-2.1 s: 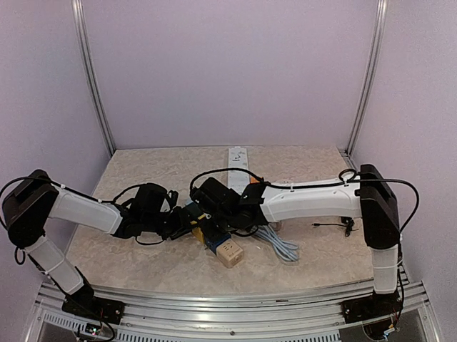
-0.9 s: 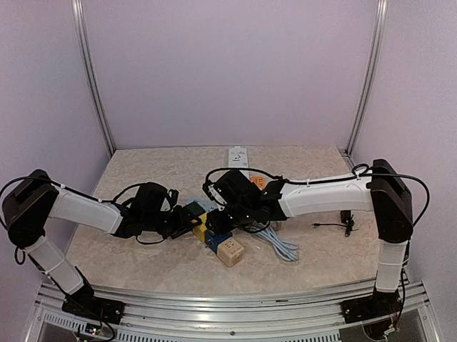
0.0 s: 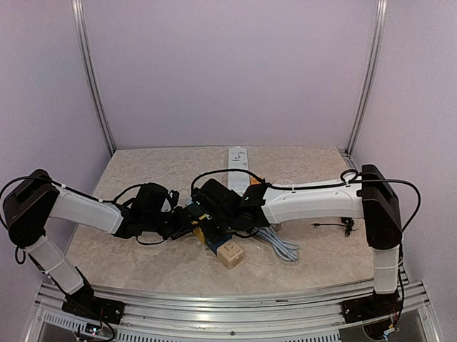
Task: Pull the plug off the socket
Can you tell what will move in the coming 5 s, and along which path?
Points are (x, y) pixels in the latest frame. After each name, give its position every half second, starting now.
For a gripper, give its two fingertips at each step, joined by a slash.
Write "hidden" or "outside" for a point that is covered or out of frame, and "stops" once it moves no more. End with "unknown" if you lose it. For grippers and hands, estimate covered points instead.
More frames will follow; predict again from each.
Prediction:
robot's left gripper: (192, 229)/(201, 224) (192, 229)/(201, 223) (192, 229)/(201, 223) (193, 227)/(202, 222) (194, 229)/(203, 224) (194, 230)/(203, 224) (194, 229)/(203, 224) (195, 228)/(203, 223) (195, 229)/(203, 225) (195, 229)/(203, 225) (184, 221)/(203, 214)
robot's right gripper: (204, 231)/(215, 223) (204, 232)/(214, 224) (207, 228)/(218, 222) (208, 226)/(219, 221) (209, 229)/(220, 223) (208, 230)/(219, 222) (209, 229)/(220, 222) (210, 227)/(221, 222) (207, 224)/(218, 218) (201, 218)/(213, 211) (228, 194)/(240, 189)

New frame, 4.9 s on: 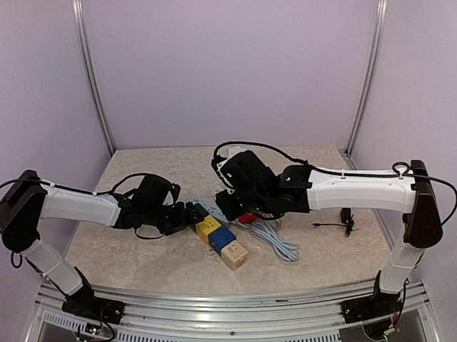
robot's left gripper: (186, 226)/(203, 219) (147, 182)/(167, 175) (131, 176)/(150, 170) (132, 177)/(151, 172) (132, 178)/(151, 173) (138, 182)/(157, 177) (153, 205)/(173, 197) (153, 207)/(174, 197) stops
robot's right gripper: (218, 202)/(231, 196) (293, 178)/(305, 176) (329, 194)/(340, 194) (327, 204)/(337, 203) (322, 204)/(342, 203) (308, 185)/(330, 181) (243, 229)/(263, 211) (226, 260)/(245, 240) (225, 264)/(243, 247) (225, 264)/(239, 250) (223, 260)/(237, 248)

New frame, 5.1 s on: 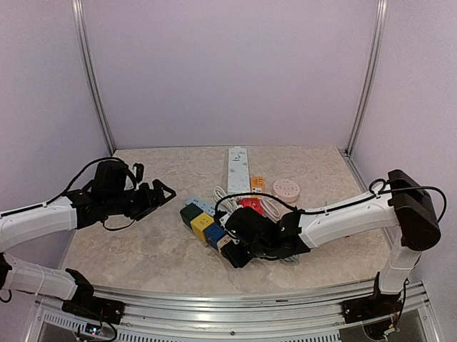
beige cube socket: (229, 248) (221, 229) (214, 217) (211, 205) (210, 202) (211, 200) (211, 199) (213, 197) (213, 197) (210, 196) (207, 196)
blue cube socket: (216, 235) (209, 216) (204, 203) (199, 189) (199, 187) (201, 185) (201, 183) (202, 182) (202, 181) (199, 181) (196, 180)
yellow cube socket: (204, 225) (197, 205) (190, 192) (185, 177) (184, 173) (186, 170) (186, 169) (187, 167) (187, 166) (184, 165) (181, 163)
dark green cube socket: (191, 214) (186, 194) (178, 179) (173, 162) (172, 158) (174, 155) (175, 153) (175, 151) (175, 150) (173, 149) (170, 148)
robot's left gripper: (156, 206)/(175, 194) (169, 217)/(185, 202) (180, 214)/(194, 197) (186, 205)/(197, 188) (189, 197)/(199, 180) (192, 194)/(200, 179) (192, 192)/(199, 179) (193, 191)/(200, 178) (193, 190)/(200, 178) (189, 187)/(195, 174) (187, 188)/(194, 175)
robot's right gripper: (222, 254)/(236, 242) (213, 235)/(228, 225) (207, 225)/(223, 214) (202, 213)/(219, 202) (200, 210)/(217, 200) (200, 209)/(218, 198) (201, 208)/(218, 198) (202, 206)/(219, 196) (203, 206)/(219, 196) (197, 203)/(215, 194) (196, 206)/(213, 195)

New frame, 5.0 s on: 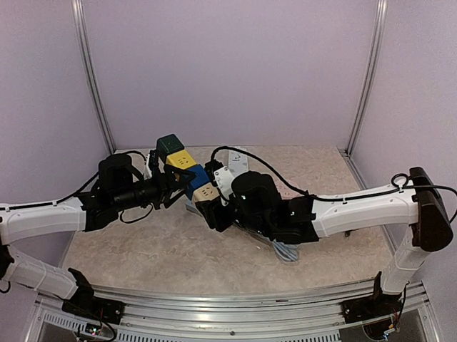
beige cube socket: (206, 196) (208, 196) (207, 201) (206, 204) (208, 203) (210, 204) stops
blue cube socket: (196, 180) (196, 180) (196, 184) (196, 186) (196, 185) (199, 186) (199, 187) (199, 184) (200, 185) stops
robot's right gripper: (196, 206)/(213, 195) (198, 206)/(214, 194) (197, 210)/(214, 199) (197, 210)/(215, 202) (199, 214)/(214, 201) (202, 212)/(219, 201) (202, 212)/(219, 203) (201, 213)/(217, 199) (203, 211)/(220, 199) stops

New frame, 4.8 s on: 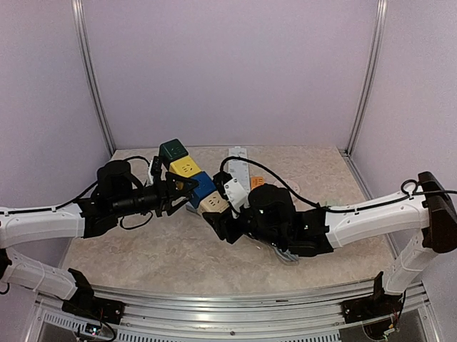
beige cube socket: (213, 205) (213, 205) (213, 205) (213, 205) (213, 205) (217, 208) (225, 194) (249, 179) hidden hidden (316, 209)
blue cube socket: (201, 187) (201, 188) (200, 188) (201, 188) (202, 188) (203, 191) (190, 195) (184, 197) (182, 199) stops
yellow cube socket: (185, 170) (184, 171) (184, 172) (184, 172) (185, 170) (187, 173) (175, 178) (170, 180) stops
dark green cube socket: (174, 152) (173, 154) (172, 155) (172, 155) (173, 153) (175, 156) (163, 162) (159, 164) stops
robot's left gripper: (190, 194)/(195, 182) (190, 192)/(195, 181) (188, 196)/(194, 183) (188, 196)/(194, 183) (189, 194)/(194, 182) (190, 197)/(195, 184) (178, 199)/(185, 188) (173, 201)/(181, 189) (168, 203)/(176, 192) stops
robot's right gripper: (205, 214)/(222, 201) (206, 212)/(222, 200) (206, 212)/(221, 202) (206, 214)/(221, 202) (206, 213)/(223, 201) (211, 213)/(226, 205) (214, 203)/(231, 192) (235, 188)/(254, 180) (302, 185)/(318, 183) (309, 198)/(324, 196) (308, 203)/(323, 202)

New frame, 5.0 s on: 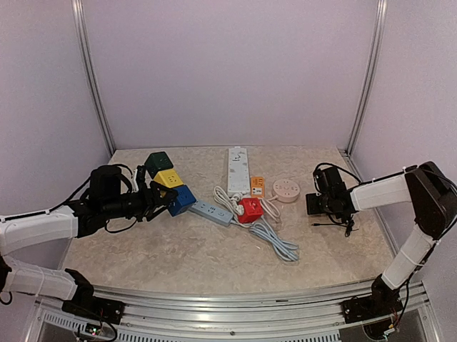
blue cube socket: (181, 200) (181, 200) (186, 201) (207, 202) (210, 200) (211, 199) (210, 199) (211, 200) (215, 204) stops
yellow cube socket: (168, 182) (169, 182) (174, 182) (195, 181) (199, 179) (199, 178) (199, 177) (199, 180) (205, 186) stops
dark green cube socket: (159, 165) (159, 165) (166, 164) (188, 161) (192, 159) (192, 157) (191, 157) (191, 160) (197, 166) (197, 168) (192, 168)
robot's left gripper: (168, 203)/(176, 193) (169, 203)/(176, 193) (175, 204)/(182, 193) (198, 203)/(207, 195) (198, 201)/(207, 194) (198, 200)/(207, 193) (198, 200)/(207, 193) (197, 200)/(206, 193) (189, 192)/(202, 180) (185, 188)/(196, 173) (187, 197)/(200, 181)
robot's right gripper: (308, 203)/(323, 202) (307, 201)/(327, 199) (297, 181)/(320, 177) (251, 201)/(268, 187) (217, 207)/(235, 192) (205, 212)/(224, 198) (204, 207)/(222, 198) (205, 205)/(219, 199) (212, 210)/(227, 204) stops

